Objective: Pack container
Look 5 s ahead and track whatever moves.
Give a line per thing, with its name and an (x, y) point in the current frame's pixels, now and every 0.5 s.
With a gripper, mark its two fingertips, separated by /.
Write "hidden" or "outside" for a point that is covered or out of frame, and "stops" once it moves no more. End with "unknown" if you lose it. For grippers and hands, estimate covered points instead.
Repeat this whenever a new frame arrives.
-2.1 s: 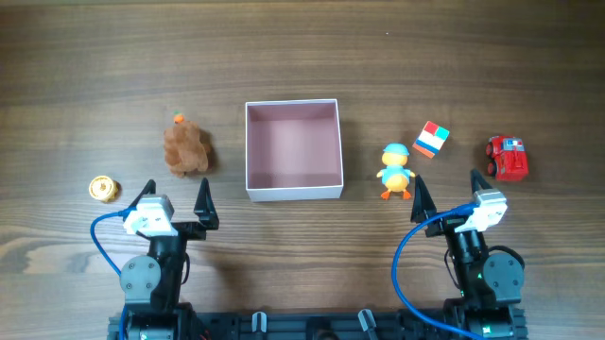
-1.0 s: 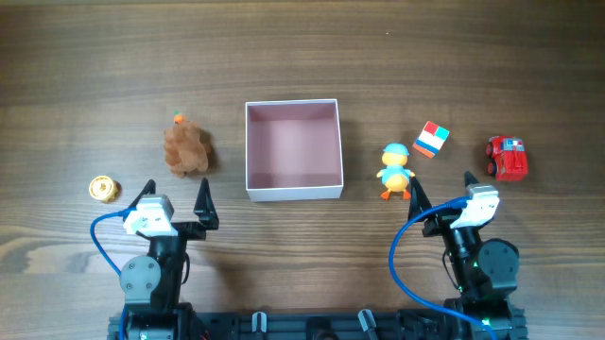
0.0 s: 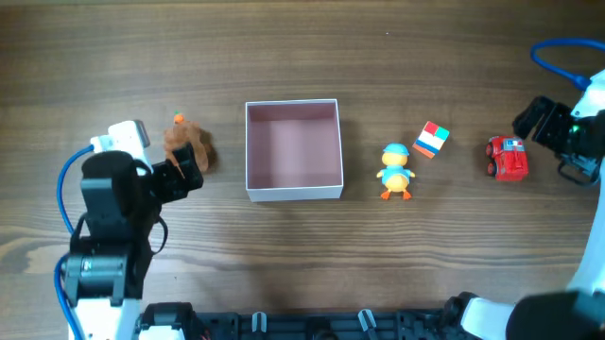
red toy truck: (508, 158) (507, 157) (506, 157) (505, 157) (505, 157) (504, 157) (421, 92) (351, 109) (296, 139) (292, 141) (288, 141)
robot's right gripper: (517, 123)/(564, 148) (491, 141)/(538, 148) (488, 151)/(523, 154) (495, 151)/(516, 153) (491, 153)/(518, 157) (497, 157)/(514, 161) (456, 90)/(476, 94) (291, 134)/(309, 130) (287, 141)/(304, 138) (286, 135)/(308, 129) (311, 143)/(311, 143)

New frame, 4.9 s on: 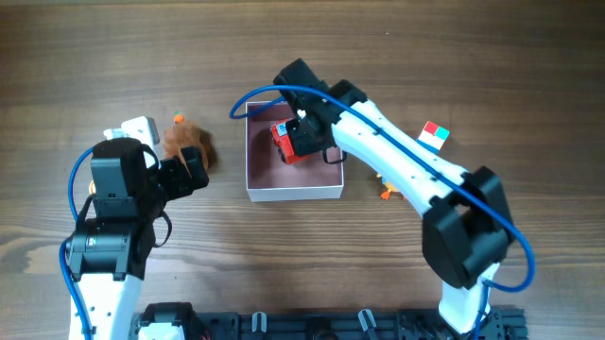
red toy truck: (289, 141) (285, 142) (279, 140) (273, 137) (266, 138) stops
multicoloured puzzle cube: (431, 139) (431, 139) (431, 139) (431, 139) (431, 139) (431, 139) (431, 139) (431, 140) (433, 142) (331, 123) hidden
robot's right gripper: (311, 138)/(311, 138) (299, 140)/(300, 140) (298, 140)/(299, 140) (290, 134)/(291, 134) (277, 137)/(278, 137) (324, 96)/(357, 91) (427, 128)/(467, 148) (422, 136)/(447, 149) (425, 137)/(443, 147) (316, 97)/(339, 93) (286, 138)/(306, 135)

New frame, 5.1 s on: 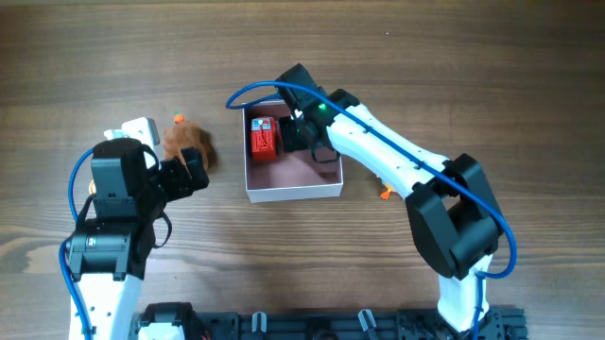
yellow toy duck with blue hat: (395, 171) (395, 171) (395, 171) (394, 171) (367, 139) (331, 99) (326, 118) (323, 138) (323, 159) (325, 158) (328, 156)
robot's right gripper: (286, 138)/(305, 135) (286, 136)/(314, 130) (413, 130)/(461, 143) (374, 171)/(415, 177) (394, 174)/(396, 174) (310, 107)/(312, 107) (317, 130)/(321, 130) (309, 134)/(332, 135) (332, 154)/(333, 154) (323, 157)/(337, 155) (329, 156)/(329, 156)

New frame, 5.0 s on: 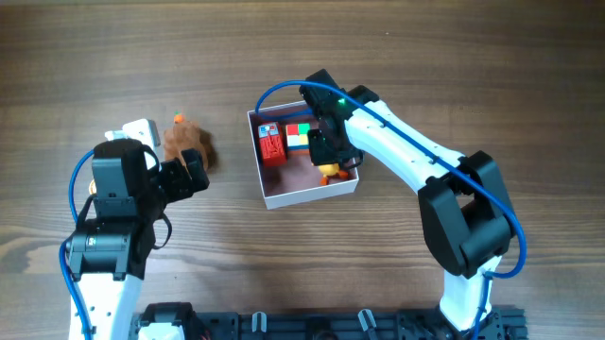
white box with pink interior: (303, 153) (303, 146) (302, 141) (302, 141) (295, 142) (288, 143) (282, 144) stops
red toy truck: (271, 144) (270, 142) (270, 140) (270, 140) (265, 137) (259, 134) (253, 131) (253, 131) (253, 131) (253, 131) hidden
multicoloured puzzle cube: (298, 138) (295, 131) (290, 125) (290, 124) (287, 124) (283, 125) stops
yellow toy duck with blue hat: (328, 157) (327, 144) (322, 132) (322, 132) (318, 137) (313, 141) (308, 145) stops
brown plush animal: (186, 146) (186, 146) (186, 146) (186, 146) (186, 146) (186, 146) (186, 144) (186, 128) (186, 111) (189, 100) (218, 123)
robot's left gripper: (150, 167)/(199, 154) (150, 167)/(199, 154) (150, 167)/(199, 154) (150, 167)/(199, 154) (150, 167)/(199, 155) (150, 167)/(199, 154) (147, 169)/(197, 156) (156, 160)/(199, 149) (182, 164)/(189, 162) (203, 113)/(211, 113) (266, 155)/(271, 161)
robot's right gripper: (329, 157)/(329, 157) (329, 144)/(329, 144) (318, 124)/(319, 124) (322, 125)/(334, 122) (375, 134)/(375, 134) (344, 165)/(345, 165) (359, 145)/(366, 144) (448, 73)/(488, 79) (447, 76)/(487, 82) (445, 78)/(485, 84) (442, 81)/(482, 87)

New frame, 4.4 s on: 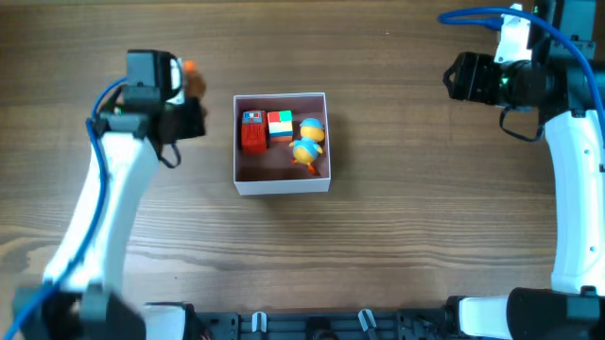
brown plush animal: (185, 97) (214, 120) (243, 142) (272, 164) (272, 168) stops
robot's left gripper: (184, 119)/(192, 118) (267, 151)/(271, 157) (260, 147)/(285, 182) (257, 118)/(285, 149) (291, 181)/(294, 183) (286, 177)/(290, 180) (162, 120)/(218, 123) (69, 208)/(96, 165) (99, 207)/(124, 170) (100, 210)/(126, 175) (104, 202)/(119, 181)

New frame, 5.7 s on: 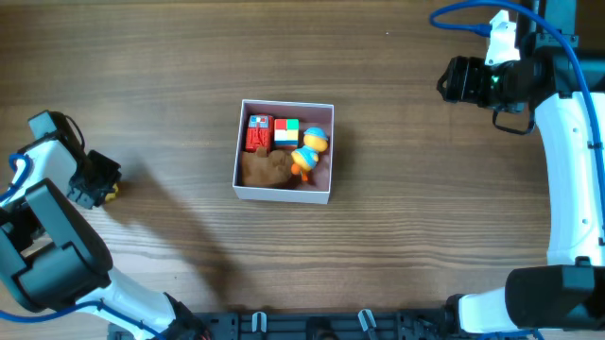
small round gold piece: (105, 189) hidden hidden hidden (313, 184) stops
robot's left gripper: (106, 197)/(115, 186) (216, 115)/(234, 120) (297, 163)/(308, 176) (289, 122)/(317, 151) (112, 136)/(163, 120) (128, 140)/(176, 124) (128, 140)/(176, 124) (164, 104)/(214, 108) (141, 120)/(200, 127) (128, 216)/(191, 224) (147, 207)/(203, 211)
robot's right gripper: (440, 85)/(479, 92) (440, 85)/(479, 92) (440, 85)/(479, 92) (440, 85)/(479, 92) (394, 116)/(394, 116) (344, 121)/(345, 121) (329, 113)/(332, 112) (403, 53)/(453, 49) (448, 107)/(509, 104) (438, 195)/(494, 192) (425, 201)/(477, 197)

